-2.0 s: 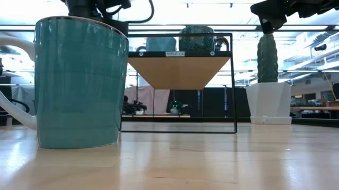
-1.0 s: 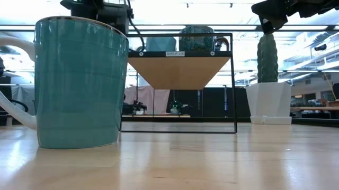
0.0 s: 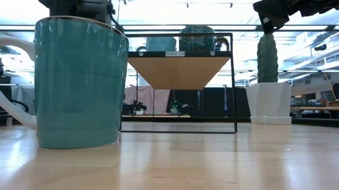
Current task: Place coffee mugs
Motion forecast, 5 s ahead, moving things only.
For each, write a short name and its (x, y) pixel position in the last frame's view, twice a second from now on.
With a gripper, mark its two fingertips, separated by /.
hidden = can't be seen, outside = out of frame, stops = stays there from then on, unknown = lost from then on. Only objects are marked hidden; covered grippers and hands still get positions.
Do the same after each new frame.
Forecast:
pink ribbed mug: hidden hidden (49, 99) (49, 99) (49, 99) (49, 99) (51, 99) (61, 98) hidden (107, 19) (134, 12)
robot's left gripper: (68, 89)/(68, 90) (50, 83)/(50, 82) (31, 78)/(29, 78) (23, 64)/(20, 61) (30, 73)/(17, 71) (34, 83)/(24, 84) (46, 85)/(40, 85) (56, 85)/(53, 85) (72, 49)/(71, 48) (93, 5)/(92, 4) (122, 4)/(121, 2)

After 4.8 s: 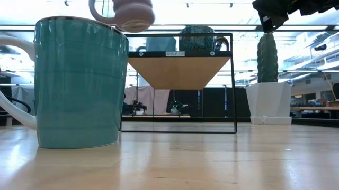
pink ribbed mug: (128, 5) (142, 22) (153, 32) (156, 34) stops
teal mug with white handle: (74, 82) (74, 82) (74, 82) (74, 82) (74, 82) (74, 82) (74, 82) (77, 81) (95, 80) (130, 84) (134, 84)
robot's left gripper: outside (135, 16)/(134, 14) (142, 29)/(141, 28) (144, 32)/(142, 29) (147, 9)/(146, 1) outside outside (31, 79)/(15, 61) (56, 94)/(27, 67) (100, 85)/(86, 61) (70, 115)/(49, 108)
robot's right gripper: outside/(253, 6) outside/(253, 5) outside/(253, 7) outside/(253, 7) outside/(254, 9) outside/(255, 9) outside/(252, 3) outside outside/(226, 1) (227, 19)/(211, 39) (197, 62)/(186, 72)

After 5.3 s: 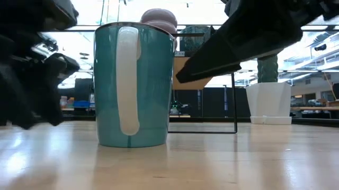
teal mug with white handle: (134, 84) (136, 84) (140, 85) (151, 86) (156, 87) (156, 87) (156, 87) (156, 88) (193, 59) (239, 22) (247, 5)
robot's left gripper: (62, 118)/(39, 119) (81, 62)/(43, 47) (133, 44)/(114, 23) (190, 56)/(198, 53) outside (109, 1)/outside (106, 7)/outside (99, 14)/(80, 1) outside outside outside
robot's right gripper: (190, 68)/(181, 77) (187, 26)/(185, 46) outside/(202, 29) outside/(206, 26) outside/(205, 17) (182, 17)/(195, 29) (164, 53)/(183, 61) (170, 69)/(180, 73) (187, 63)/(190, 65) (215, 30)/(217, 32) outside

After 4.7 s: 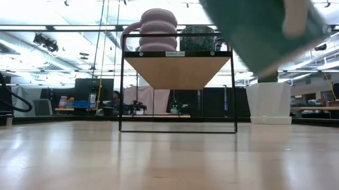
teal mug with white handle: (257, 8) (240, 3) (224, 0) (209, 3) (204, 9) (206, 13) (208, 17) (222, 15) (243, 9) (264, 3) (265, 9)

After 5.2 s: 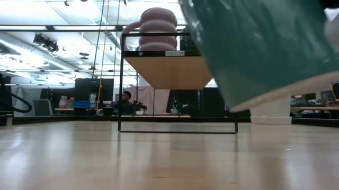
teal mug with white handle: (260, 16) (235, 42) (213, 64) (207, 70) (203, 75) (203, 78) (198, 79) (194, 80) (197, 59) (201, 33) (206, 6)
robot's left gripper: outside outside outside outside outside outside (108, 0)/outside outside outside outside (103, 1)/outside
robot's right gripper: outside outside outside (291, 53)/(248, 81) (269, 66)/(249, 79) (258, 49)/(247, 62) (238, 57)/(233, 66) (236, 55)/(232, 61) (240, 50)/(236, 55) (242, 47)/(237, 51) outside

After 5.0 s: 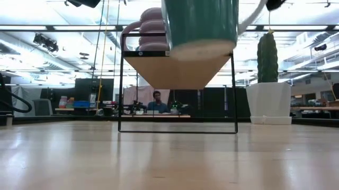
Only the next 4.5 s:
teal mug with white handle: (206, 6) (203, 3) (200, 1) (201, 14) (206, 24) stops
robot's left gripper: (103, 1)/outside (97, 0)/outside (98, 0)/outside outside (84, 2)/outside (84, 3)/outside outside outside (90, 1)/outside (84, 5)/outside
robot's right gripper: outside outside outside outside (228, 8)/(227, 11) (228, 12)/(227, 17) outside/(227, 8) outside/(250, 0) (265, 5)/(259, 21) (263, 29)/(260, 40)

